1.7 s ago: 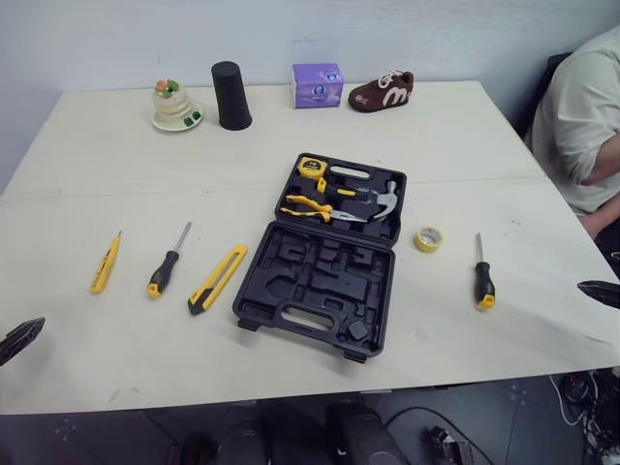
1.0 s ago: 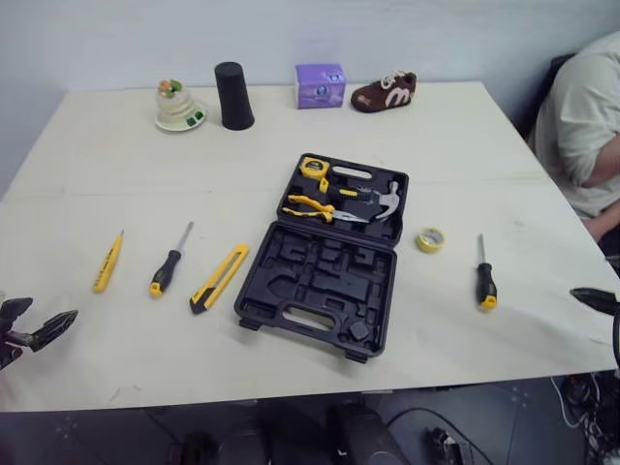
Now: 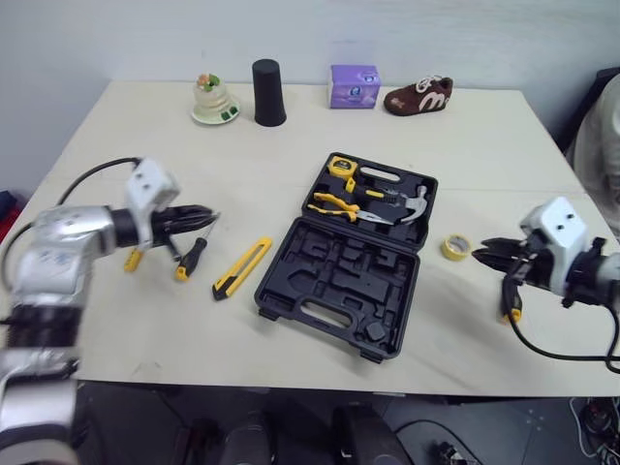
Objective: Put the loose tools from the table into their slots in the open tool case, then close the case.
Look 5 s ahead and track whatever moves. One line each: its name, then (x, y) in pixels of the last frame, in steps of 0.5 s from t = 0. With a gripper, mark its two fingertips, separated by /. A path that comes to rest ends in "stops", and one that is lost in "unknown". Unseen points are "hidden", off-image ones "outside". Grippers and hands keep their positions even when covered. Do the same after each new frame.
black plastic tool case: (350, 257) (352, 258) (355, 258) (359, 266) (365, 278) (368, 285) (367, 287) (361, 290) (357, 289) (360, 289) (366, 289)
black and yellow Phillips screwdriver: (511, 288) (512, 288) (514, 288) (514, 287) (513, 286) (511, 285) (509, 287) (500, 284) (496, 283) (499, 285) (506, 288)
yellow voltage tester pen: (140, 244) (141, 243) (142, 241) (142, 241) (141, 241) (141, 242) (143, 243) (132, 250) (128, 252) hidden hidden
yellow tape roll: (456, 247) hidden hidden hidden hidden (457, 245) (455, 247) (446, 246) (442, 245) (445, 246) (451, 247)
left gripper: (217, 217)/(213, 210) (255, 219)/(252, 213) (294, 220)/(291, 215) (305, 230)/(302, 225) (297, 245)/(294, 240) (227, 274)/(215, 266) (62, 325)/(27, 310) (88, 311)/(54, 293) (162, 282)/(126, 266) (195, 266)/(165, 255) (198, 260)/(179, 252)
right gripper: (472, 254)/(480, 242) (451, 253)/(458, 244) (431, 253)/(435, 246) (427, 255)/(431, 249) (436, 259)/(440, 253) (485, 275)/(489, 270) (596, 309)/(599, 306) (588, 300)/(607, 277) (494, 300)/(513, 251) (407, 297)/(418, 240) (362, 288)/(375, 232)

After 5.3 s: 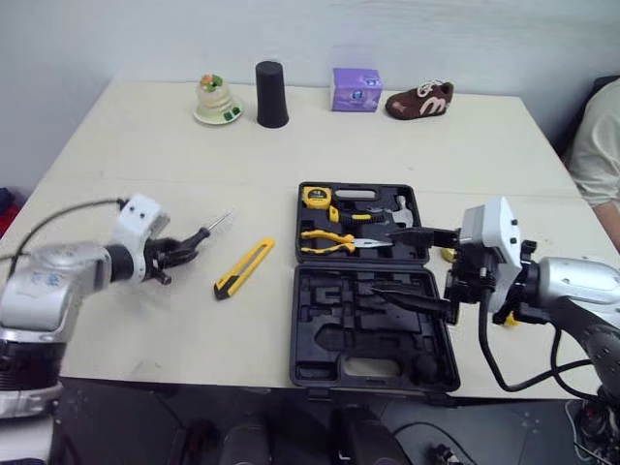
black and yellow flathead screwdriver: (193, 239) (316, 264) (344, 274) (347, 275) (346, 278) (344, 277) (347, 276) (345, 277) stops
left gripper: (198, 253)/(184, 243) (298, 274)/(296, 260) (327, 278)/(325, 267) (327, 281)/(326, 267) (323, 289)/(324, 264) (356, 269)/(354, 261) (356, 288)/(354, 281) (353, 285)/(352, 278) (351, 282)/(350, 275) (316, 273)/(314, 266) (231, 254)/(228, 248)
right gripper: (371, 289)/(386, 234) (424, 314)/(444, 268) (430, 324)/(458, 280) (432, 325)/(462, 282) (437, 325)/(468, 283) (436, 322)/(467, 280) (437, 321)/(469, 279) (438, 324)/(468, 283) (438, 327)/(468, 287) (455, 322)/(485, 284) (497, 305)/(528, 270)

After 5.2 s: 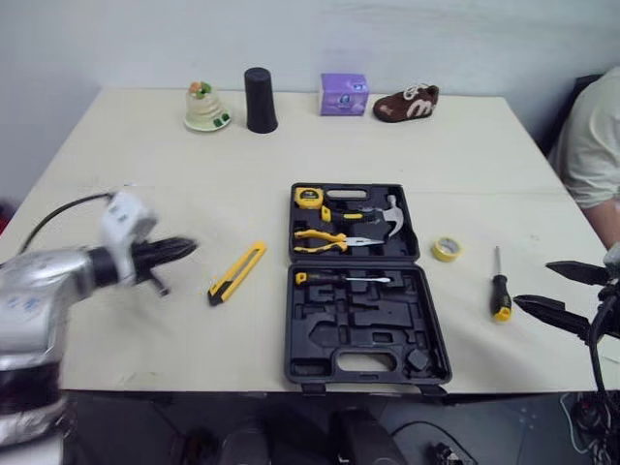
black and yellow Phillips screwdriver: (500, 287) (503, 287) (499, 283) (498, 281) (498, 279) (453, 257) (389, 268) (366, 288) stops
yellow voltage tester pen: hidden (130, 253) (125, 256) hidden hidden hidden (118, 253) (116, 254) (112, 256) hidden (124, 254)
yellow utility knife: (237, 273) (236, 275) (232, 276) (230, 276) (229, 275) (223, 277) (224, 275) (225, 274) (223, 274) (225, 273) (228, 273)
yellow tape roll: (446, 249) (449, 248) (445, 245) (443, 243) (442, 241) hidden (441, 238) (438, 237) (436, 236) (438, 236) (437, 242)
left gripper: (197, 247)/(194, 241) (55, 346)/(21, 334) (135, 316)/(112, 285) (273, 303)/(266, 250) (326, 299)/(327, 237) (306, 305)/(309, 246) (277, 317)/(280, 262) (270, 323)/(272, 268) (273, 325)/(275, 269) (279, 321)/(282, 265) (280, 314)/(281, 262)
right gripper: (513, 298)/(545, 264) (602, 317)/(618, 300) (545, 317)/(584, 299) (493, 294)/(536, 285) (468, 282)/(504, 279) (435, 264)/(454, 253) (382, 275)/(390, 259) (369, 299)/(374, 274) (371, 301)/(374, 267) (357, 285)/(358, 276) (360, 293)/(363, 286)

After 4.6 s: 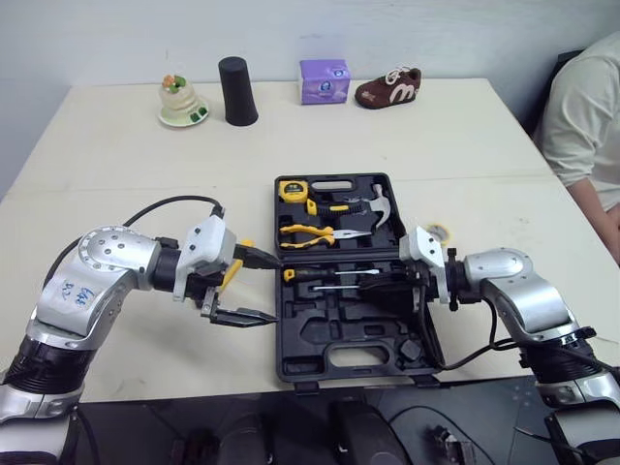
black plastic tool case: (349, 282) (353, 285) (353, 283) (349, 284) (346, 285) (348, 284) (351, 282) (354, 282) (357, 282) stops
black and yellow flathead screwdriver: (329, 273) (333, 276) (333, 275) (330, 276) (327, 277) (329, 276) (331, 275) (335, 274) (339, 274) stops
yellow voltage tester pen: hidden (124, 254) (121, 256) (115, 258) (109, 261) (184, 267) (258, 274) (303, 287) (327, 303) (336, 304) (335, 301)
yellow utility knife: (224, 273) (230, 273) (229, 273) (225, 275) (221, 277) (223, 275) (225, 274) (228, 272) (233, 271) (237, 268) (237, 268)
yellow tape roll: (436, 236) (437, 243) (437, 242) (434, 241) (431, 239) (434, 240) (437, 240) (440, 241) (445, 242) stops
left gripper: (279, 320)/(283, 264) (280, 313)/(281, 262) (134, 297)/(104, 283) (122, 279)/(87, 271) (109, 262)/(70, 259) (180, 271)/(155, 263) (250, 281)/(240, 267) (293, 296)/(290, 281) (316, 310)/(312, 297) (328, 310)/(324, 297) (343, 307)/(338, 294)
right gripper: (356, 288)/(358, 280) (361, 294)/(364, 288) (504, 288)/(532, 257) (447, 279)/(466, 234) (389, 269)/(400, 212) (392, 293)/(401, 236) (394, 317)/(402, 261) (398, 333)/(409, 279) (402, 341)/(419, 290) stops

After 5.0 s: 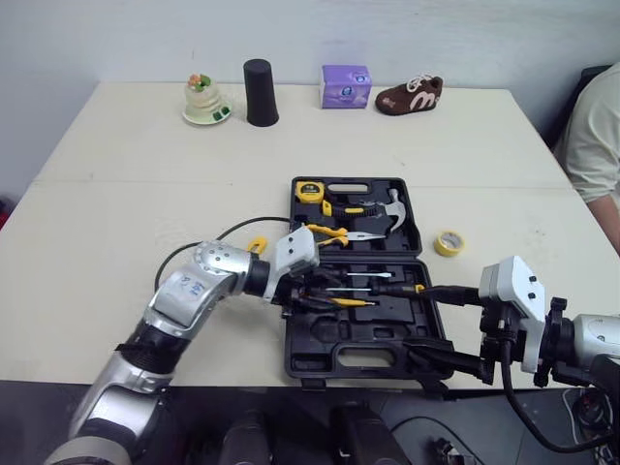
yellow utility knife: (237, 268) (236, 269) (234, 270) (232, 270) (232, 272) (233, 272) (230, 273) (235, 269) (297, 304) (346, 330) (355, 332)
left gripper: (343, 307)/(338, 294) (339, 305)/(335, 296) (335, 304)/(333, 298) (332, 305)/(330, 299) (296, 300)/(289, 290) (149, 282)/(118, 265) (190, 282)/(159, 263) (247, 280)/(227, 260) (294, 316)/(290, 290) (340, 339)/(336, 314) (355, 345)/(350, 310)
right gripper: (401, 341)/(418, 293) (401, 341)/(420, 294) (401, 341)/(421, 294) (403, 339)/(423, 292) (436, 322)/(460, 282) (555, 308)/(592, 285) (486, 306)/(511, 265) (415, 309)/(427, 253) (419, 343)/(431, 287) (437, 368)/(449, 314) (439, 372)/(452, 320)

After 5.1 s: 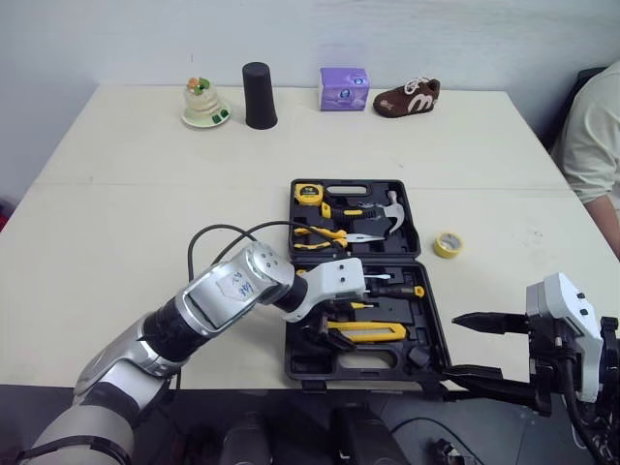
black plastic tool case: (361, 284) (359, 283) (359, 284) (358, 284) (357, 284) (357, 284) (355, 283) (351, 283) stops
black and yellow flathead screwdriver: (341, 276) (340, 275) (340, 276) (339, 276) (338, 276) (337, 276) (334, 276) (331, 275) stops
yellow tape roll: (448, 245) (446, 244) (446, 245) (444, 244) (443, 244) (442, 244) (440, 242) (437, 239) (428, 249) (417, 281) (405, 313)
left gripper: (356, 347)/(353, 309) (354, 343)/(356, 322) (358, 341)/(358, 329) (367, 335)/(365, 327) (369, 330)/(368, 323) (317, 315)/(312, 296) (232, 284)/(219, 247) (257, 272)/(246, 227) (318, 288)/(317, 230) (317, 315)/(320, 254) (317, 342)/(323, 279)
right gripper: (439, 372)/(451, 321) (438, 365)/(451, 315) (439, 365)/(452, 316) (438, 366)/(452, 316) (435, 367)/(450, 318) (473, 346)/(495, 304) (533, 300)/(565, 266) (499, 273)/(521, 237) (439, 277)/(447, 241) (422, 305)/(430, 275) (404, 334)/(413, 310)

